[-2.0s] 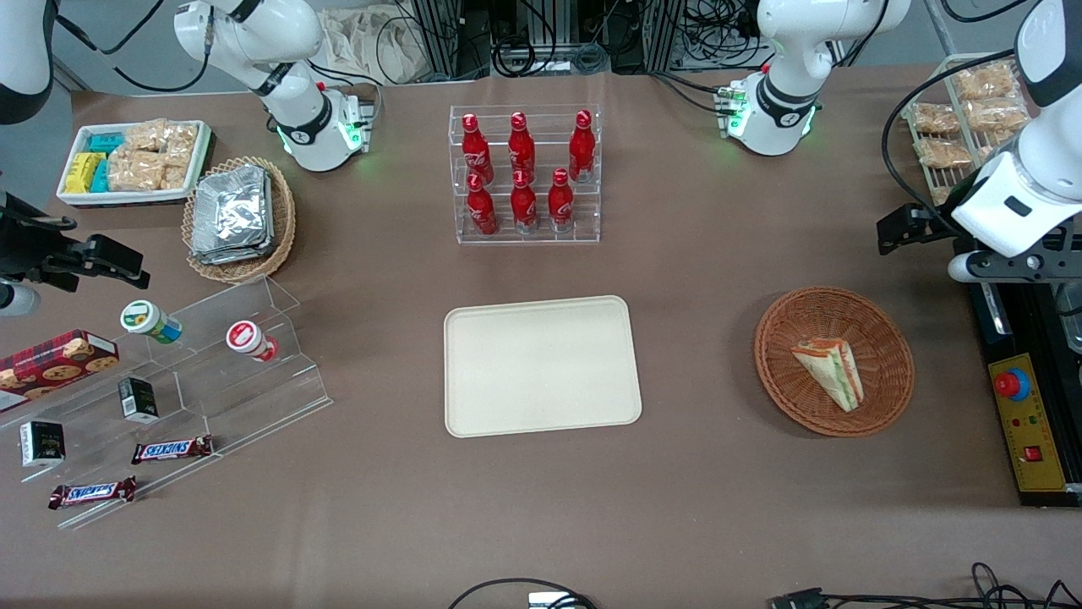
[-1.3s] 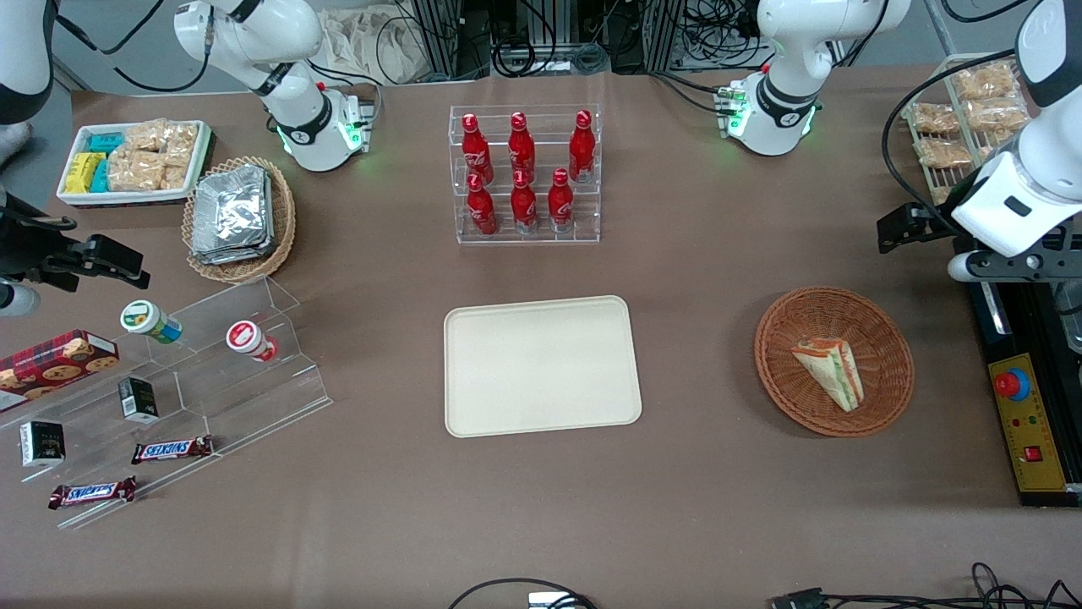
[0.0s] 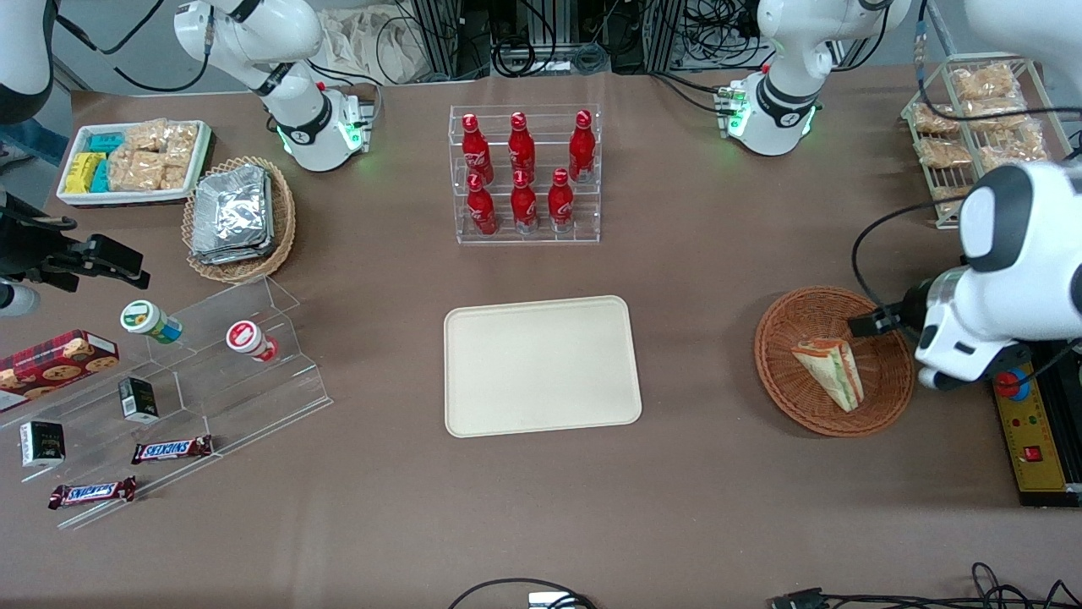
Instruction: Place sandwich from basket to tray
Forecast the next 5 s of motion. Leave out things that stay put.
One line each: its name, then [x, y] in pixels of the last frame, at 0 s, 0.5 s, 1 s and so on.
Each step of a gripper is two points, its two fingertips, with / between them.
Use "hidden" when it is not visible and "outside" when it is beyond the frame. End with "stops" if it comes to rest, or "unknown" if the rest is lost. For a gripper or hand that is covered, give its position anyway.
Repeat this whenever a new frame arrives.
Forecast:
triangular sandwich: [830, 370] [830, 370] [830, 370] [830, 370] [830, 370] [841, 366] [863, 350] [794, 340] [724, 332] hidden hidden
gripper: [854, 323]/[906, 303] [830, 352]/[877, 332] [821, 371]/[864, 350] [812, 372]/[853, 352] [810, 369]/[841, 354] [825, 364]/[845, 355] [849, 345]/[874, 339] [774, 333]/[801, 331] [691, 318]/[716, 317] [637, 321]/[661, 323] [622, 329]/[645, 331]

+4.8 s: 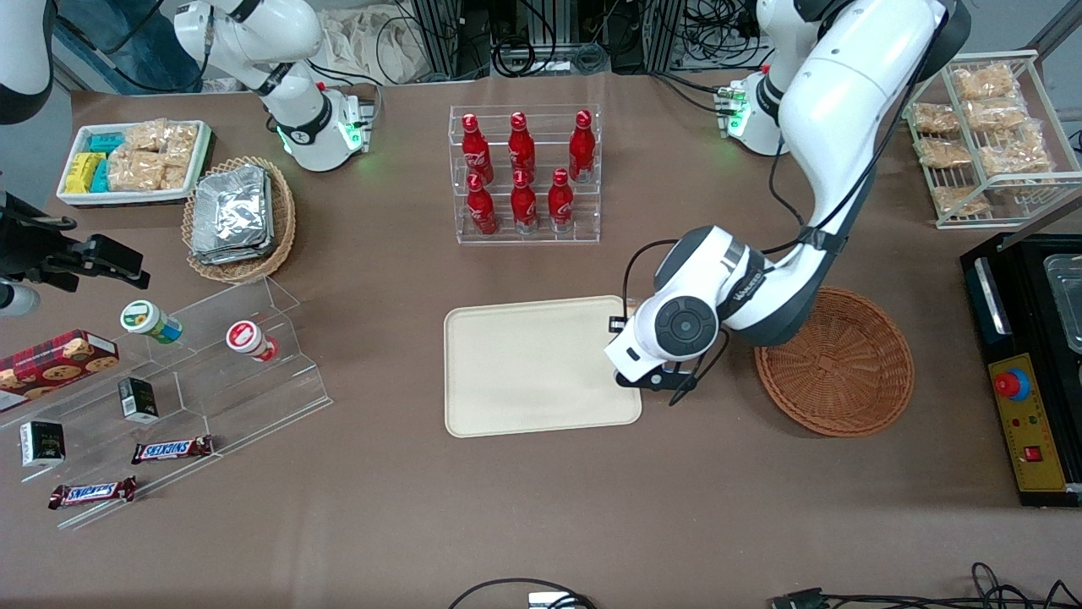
gripper: [632, 327]/[655, 328] [599, 333]/[621, 336] [601, 339]/[624, 342] [590, 350]/[636, 355] [666, 355]/[721, 354] [771, 303]/[839, 299] [887, 272]/[962, 270] [884, 258]/[955, 256] [892, 242]/[964, 241] stops

